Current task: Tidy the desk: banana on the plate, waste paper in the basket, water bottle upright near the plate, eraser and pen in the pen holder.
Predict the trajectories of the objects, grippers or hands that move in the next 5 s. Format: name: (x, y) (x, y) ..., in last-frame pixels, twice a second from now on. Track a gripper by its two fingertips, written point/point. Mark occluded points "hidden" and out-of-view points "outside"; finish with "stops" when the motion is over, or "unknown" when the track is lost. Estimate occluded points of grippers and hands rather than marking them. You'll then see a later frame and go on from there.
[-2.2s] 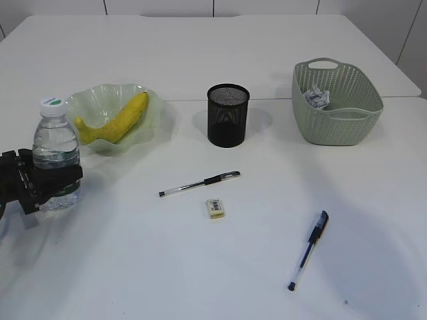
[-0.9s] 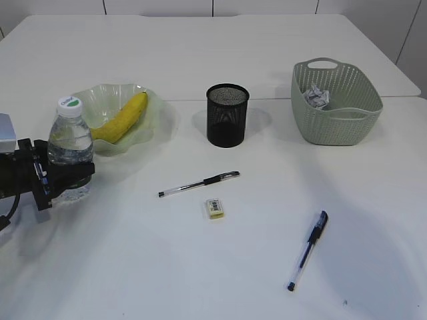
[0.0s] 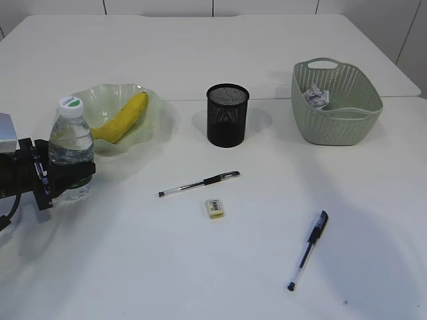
robot's left gripper: (83, 153)/(90, 167) (83, 153)/(90, 167) (83, 153)/(91, 166) (83, 152)/(91, 167) (83, 153)/(91, 167) (83, 152)/(91, 167) (83, 155)/(91, 170) (82, 162)/(92, 178) (81, 162)/(91, 178) (80, 162)/(91, 178) (79, 160)/(89, 175)

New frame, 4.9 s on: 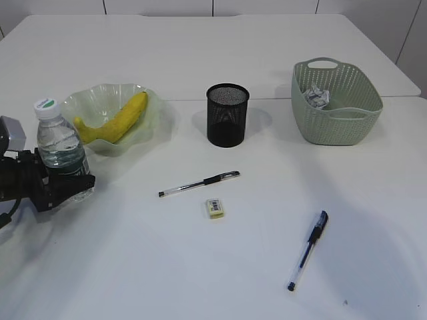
robot's left gripper: (79, 161)/(90, 176) (79, 161)/(89, 175) (81, 161)/(91, 174) (85, 151)/(95, 165) (84, 150)/(96, 165) (79, 135)/(92, 150) (79, 134)/(91, 148) (78, 129)/(90, 144) (70, 105)/(84, 123) (62, 81)/(77, 102) (46, 40)/(63, 65)

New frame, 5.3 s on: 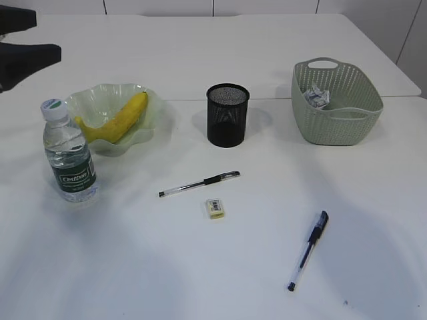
robot's left gripper: (28, 15)/(49, 42) outside outside outside outside stops
robot's right gripper: outside outside outside outside outside outside outside outside (258, 55)/(295, 63) (243, 107)/(281, 111) (239, 150)/(277, 151)

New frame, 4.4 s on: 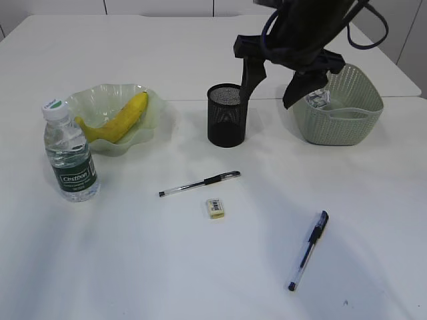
robot's right gripper: (245, 99)/(282, 104) (240, 150)/(278, 151) (222, 166)/(259, 167) (209, 186)/(246, 187) (201, 185)/(236, 187) (199, 195)/(233, 197) (199, 198)/(232, 198) (195, 198)/(229, 198) (203, 165)/(237, 163) (203, 180)/(236, 174) (198, 190)/(231, 181)

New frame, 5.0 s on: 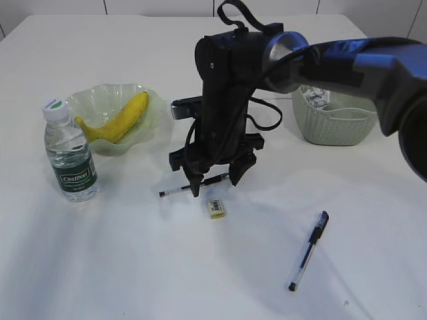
robot's right gripper: (198, 190)/(231, 181) (198, 198)/(230, 187) (198, 205)/(231, 194) (197, 207)/(230, 197) (198, 206)/(231, 196) (199, 208)/(231, 198) (199, 209)/(231, 198) (197, 209)/(230, 199) (197, 209)/(230, 199) (198, 209)/(229, 200) (198, 209)/(226, 201)

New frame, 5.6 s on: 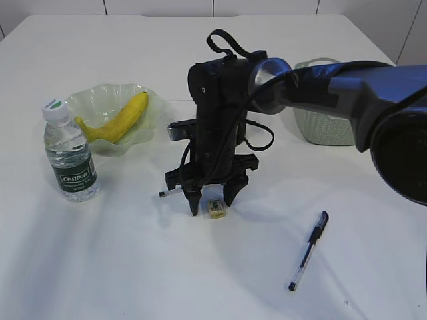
small yellow eraser: (215, 208) (215, 208) (214, 210) (214, 209) (215, 208) (213, 201) (202, 174) (190, 136) (192, 111) (202, 79) (225, 61)
robot's right gripper: (196, 210)/(225, 202) (198, 209)/(223, 202) (202, 208)/(219, 203) (204, 208)/(218, 204) (207, 206)/(220, 202) (203, 199)/(217, 195) (193, 173)/(207, 169) (180, 128)/(194, 126) (186, 105)/(200, 103) (196, 71)/(209, 69) (225, 61)/(238, 60)

